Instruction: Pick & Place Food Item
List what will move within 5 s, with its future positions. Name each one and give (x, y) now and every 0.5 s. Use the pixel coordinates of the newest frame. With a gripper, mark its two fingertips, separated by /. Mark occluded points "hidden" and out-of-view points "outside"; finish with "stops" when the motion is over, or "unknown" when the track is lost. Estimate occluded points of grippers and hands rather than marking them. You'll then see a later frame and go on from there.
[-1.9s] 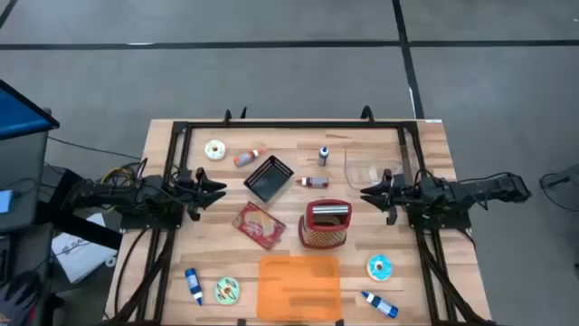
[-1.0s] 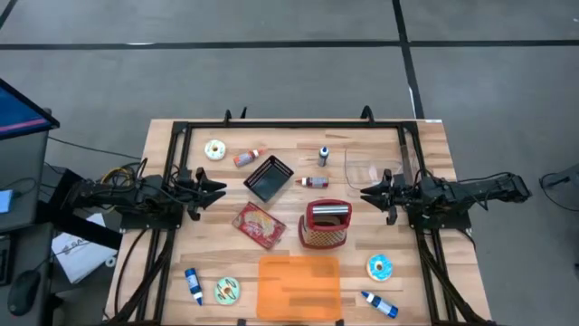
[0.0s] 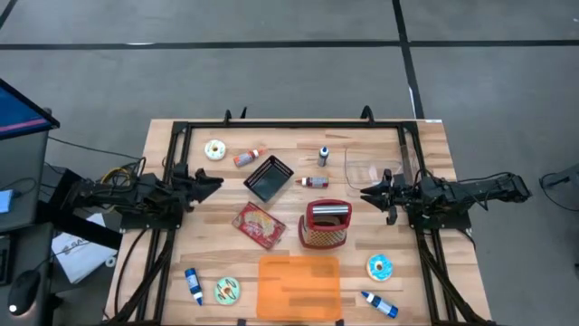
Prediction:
blue glue bottle: (381, 305) (381, 305) (381, 305) (381, 305) (381, 305) (381, 305) hidden hidden hidden hidden (370, 233)
robot's right gripper: (360, 196)/(360, 191) (360, 196)/(360, 191) (363, 191)/(362, 187) (388, 207)/(382, 206) (409, 297)/(410, 294) (377, 310)/(380, 305) (364, 307)/(371, 296) (367, 300)/(374, 288) (368, 305)/(375, 292) (373, 299)/(377, 293) (358, 247)/(364, 242)

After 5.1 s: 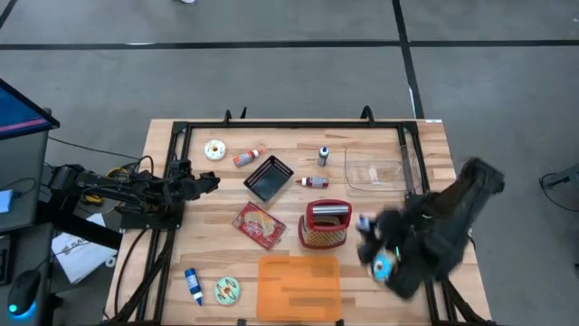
blue glue bottle: (370, 233) (388, 163) (385, 152) (377, 157) (370, 164) hidden (368, 175) stops
blue glue bottle: (194, 285) (194, 285) (194, 285) (194, 285) (194, 285) (194, 285) (194, 285) (194, 285) (194, 285) (197, 278) (216, 244)
robot's left gripper: (221, 180)/(214, 183) (221, 178)/(215, 181) (221, 172)/(216, 175) (220, 170)/(214, 173) (220, 171)/(214, 174) (220, 172)/(214, 175) (233, 225)/(230, 228) (194, 271)/(187, 279) (191, 292)/(182, 302) (201, 283)/(188, 298) (206, 273)/(202, 280)
robot's right gripper: (356, 220)/(362, 216) (383, 144)/(391, 143) (378, 144)/(384, 145) (370, 151)/(376, 152) (365, 153)/(376, 155) (363, 148)/(375, 150) (370, 143)/(379, 139) (380, 144)/(386, 139) (377, 151)/(382, 145) (378, 149)/(383, 144) (373, 154)/(378, 148)

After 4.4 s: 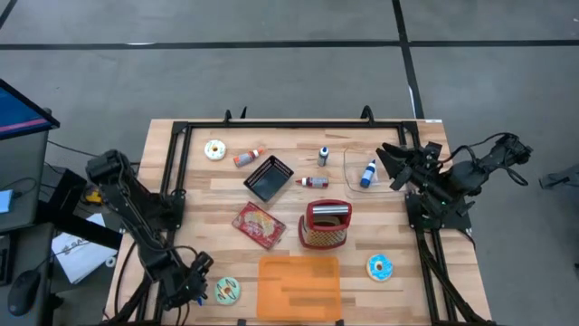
blue glue bottle: (194, 285) (212, 251) (231, 217) (261, 173) (293, 131) (300, 118) (301, 117) (302, 119) (303, 120) (311, 116) (344, 117)
robot's left gripper: (202, 284)/(188, 298) (204, 274)/(198, 283) (227, 241)/(226, 250) (270, 158)/(272, 167) (305, 125)/(308, 134) (303, 108)/(307, 116) (305, 112)/(308, 120) (305, 114)/(309, 122) (306, 115)/(309, 124) (293, 105)/(301, 120) (251, 120)/(260, 135)
robot's right gripper: (378, 149)/(383, 144) (374, 152)/(379, 147) (364, 159)/(369, 153) (348, 138)/(355, 130) (315, 108)/(324, 99) (304, 109)/(314, 97) (298, 108)/(308, 96) (290, 114)/(298, 103) (292, 113)/(296, 107) (295, 111)/(299, 105) (345, 106)/(351, 101)

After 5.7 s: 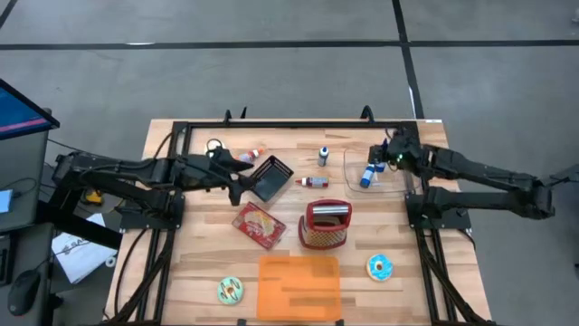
blue glue bottle: (382, 157) (380, 168) hidden hidden (386, 177) stops
red glue bottle with orange cap: (248, 158) (248, 158) (248, 158) (248, 158) (248, 158) (248, 158) (248, 154) (254, 142) (268, 133) (278, 137) (278, 136)
robot's left gripper: (255, 166)/(261, 178) (262, 177)/(268, 190) (261, 181)/(266, 195) (242, 157)/(251, 167) (240, 151)/(245, 163) (242, 157)/(246, 168) (241, 159)/(244, 166) (248, 148)/(250, 153) (276, 146)/(277, 151) (284, 148)/(283, 153) (284, 146)/(283, 151)
robot's right gripper: (376, 147)/(381, 146) (380, 161)/(386, 161) (370, 167)/(382, 168) (365, 160)/(375, 161) (372, 144)/(381, 146) (374, 142)/(383, 142) (373, 143)/(382, 144) (369, 138)/(375, 138) (344, 131)/(350, 127) (304, 117)/(311, 109) (280, 117)/(287, 111)

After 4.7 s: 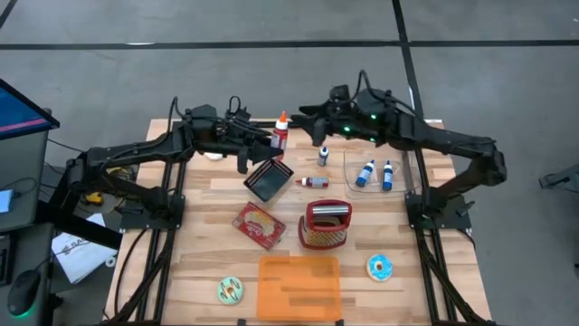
red glue bottle with orange cap: (280, 138) (277, 136) (276, 133) (276, 131) (276, 130) (276, 132) (299, 130) (333, 133) (365, 158) (379, 179) (380, 178)
robot's left gripper: (284, 146)/(283, 151) (284, 146)/(283, 151) (281, 141)/(281, 146) (282, 139)/(281, 145) (282, 139)/(281, 144) (282, 140)/(281, 145) (279, 140)/(277, 149) (253, 150)/(253, 163) (253, 166)/(255, 179) (255, 177)/(258, 188) (254, 177)/(258, 187)
robot's right gripper: (291, 117)/(298, 109) (280, 119)/(286, 113) (288, 117)/(292, 110) (277, 118)/(282, 112) (269, 121)/(272, 114) (269, 123)/(270, 119) (275, 120)/(276, 117) (326, 124)/(330, 120) (373, 150)/(378, 150) (379, 164)/(385, 165) (377, 160)/(387, 162)

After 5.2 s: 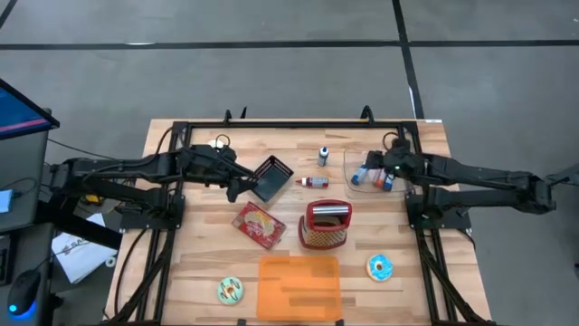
robot's left gripper: (253, 174)/(258, 184) (262, 180)/(265, 193) (265, 173)/(266, 187) (264, 175)/(266, 190) (264, 180)/(265, 194) stops
robot's right gripper: (368, 154)/(378, 156) (362, 141)/(364, 141) (357, 128)/(364, 123) (334, 125)/(342, 120) (320, 142)/(329, 134) (319, 150)/(329, 142) (320, 153)/(329, 144) (321, 156)/(330, 148) (319, 154)/(329, 147) (321, 153)/(327, 148) (321, 154)/(324, 151)

